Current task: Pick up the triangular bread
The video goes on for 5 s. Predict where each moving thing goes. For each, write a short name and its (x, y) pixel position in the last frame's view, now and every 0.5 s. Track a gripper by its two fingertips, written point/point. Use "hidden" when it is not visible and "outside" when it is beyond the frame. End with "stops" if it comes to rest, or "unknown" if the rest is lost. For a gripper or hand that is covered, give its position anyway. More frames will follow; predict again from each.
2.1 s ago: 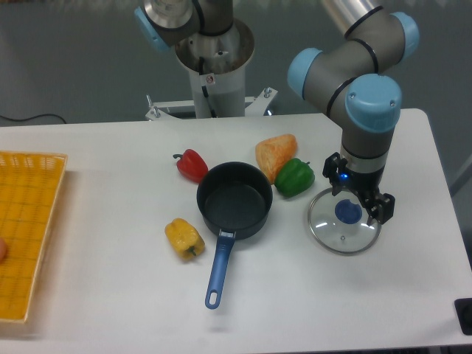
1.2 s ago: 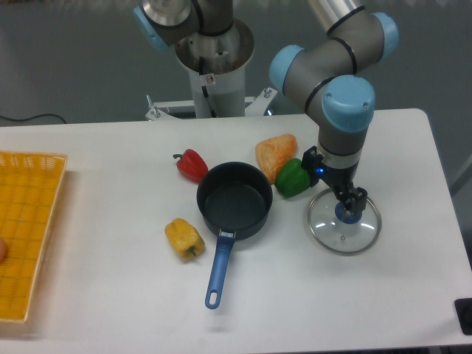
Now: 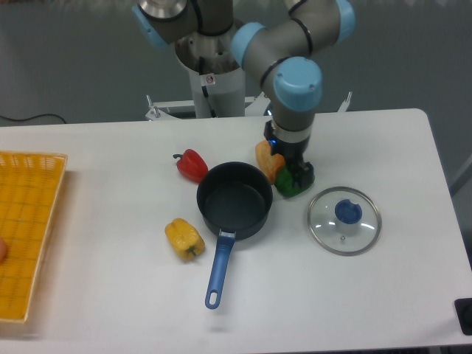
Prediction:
gripper: (294, 183)/(273, 153) (272, 168)/(261, 136) (279, 159)/(275, 125) (281, 162)/(277, 128) (276, 162)/(272, 128) (274, 162)/(272, 128) (278, 165)/(276, 132) (284, 164)/(283, 131) (278, 168)/(282, 136) (274, 168)/(281, 137) (272, 167)/(280, 137)

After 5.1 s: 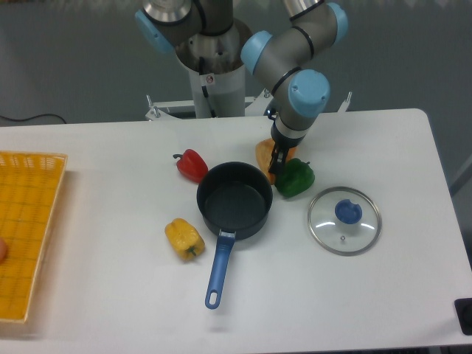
triangular bread: (275, 155) (275, 155) (275, 155) (277, 156) (279, 157) (281, 158) stops
green bell pepper: (294, 178) (295, 178) (296, 178) (298, 179) (299, 181) (300, 183) (299, 184) (299, 184) (300, 184) stops
gripper: (272, 169)/(279, 138) (275, 171)/(282, 140) (278, 169)/(283, 145) (280, 167)/(283, 150) (286, 168)/(288, 154) (286, 164)/(288, 149) (288, 156)/(289, 141) (280, 167)/(284, 134) (281, 173)/(286, 140) (283, 177)/(288, 145) (283, 176)/(287, 145)

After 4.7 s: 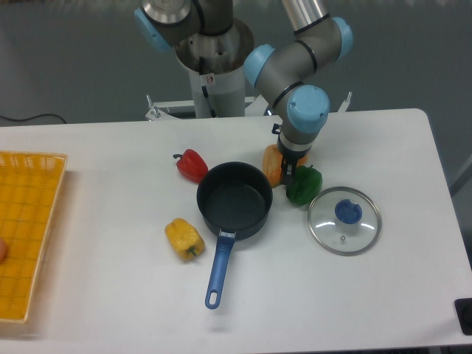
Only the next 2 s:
triangular bread: (283, 161) (283, 161) (285, 160) (292, 158) (295, 153)
gripper: (284, 178)/(288, 146) (283, 172)/(285, 151) (286, 164)/(286, 161) (294, 162)/(294, 162) (296, 156)/(296, 156)

